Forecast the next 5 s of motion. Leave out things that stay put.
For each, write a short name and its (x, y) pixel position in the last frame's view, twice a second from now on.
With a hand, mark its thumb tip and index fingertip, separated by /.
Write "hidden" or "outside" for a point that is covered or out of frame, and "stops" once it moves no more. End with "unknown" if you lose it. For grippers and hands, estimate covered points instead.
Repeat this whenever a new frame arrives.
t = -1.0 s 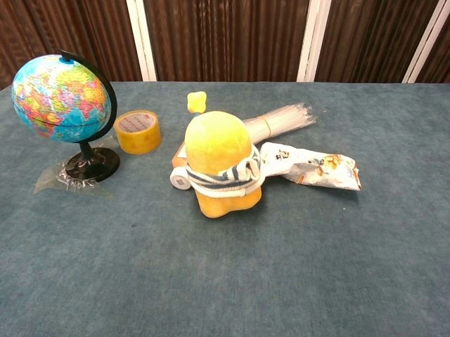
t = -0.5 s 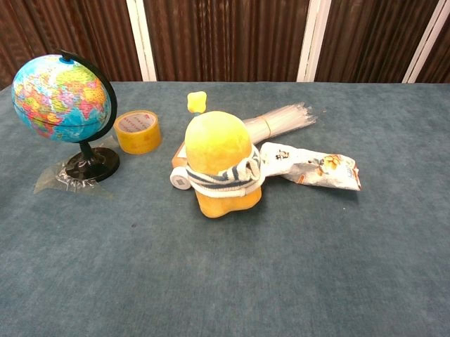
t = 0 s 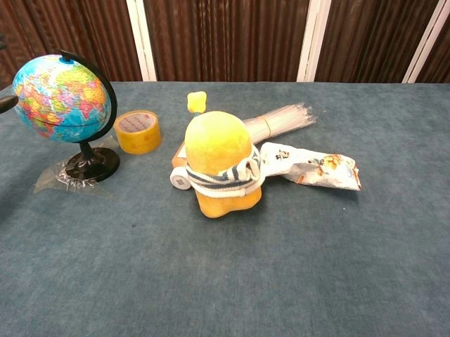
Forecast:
left robot hand: (18, 99)/(4, 36) (30, 97)/(15, 36) (26, 94)/(8, 37) (19, 86)/(0, 46) (25, 92)/(17, 48) (22, 96)/(15, 51) outside outside outside (44, 94)/(36, 42) (38, 96)/(29, 49)

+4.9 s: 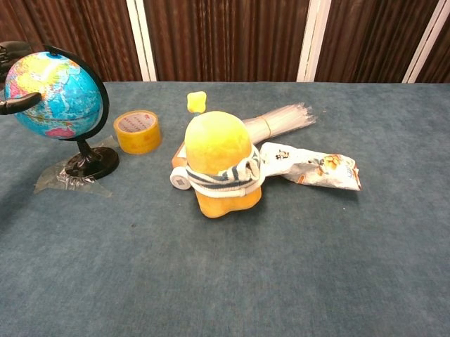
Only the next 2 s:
desk globe on black stand: (61, 107) (69, 107) (69, 108) stops
left robot hand: (41, 95)/(32, 49) (29, 96)/(17, 46) (21, 88)/(5, 47) (22, 85)/(11, 51) (28, 88)/(20, 53)

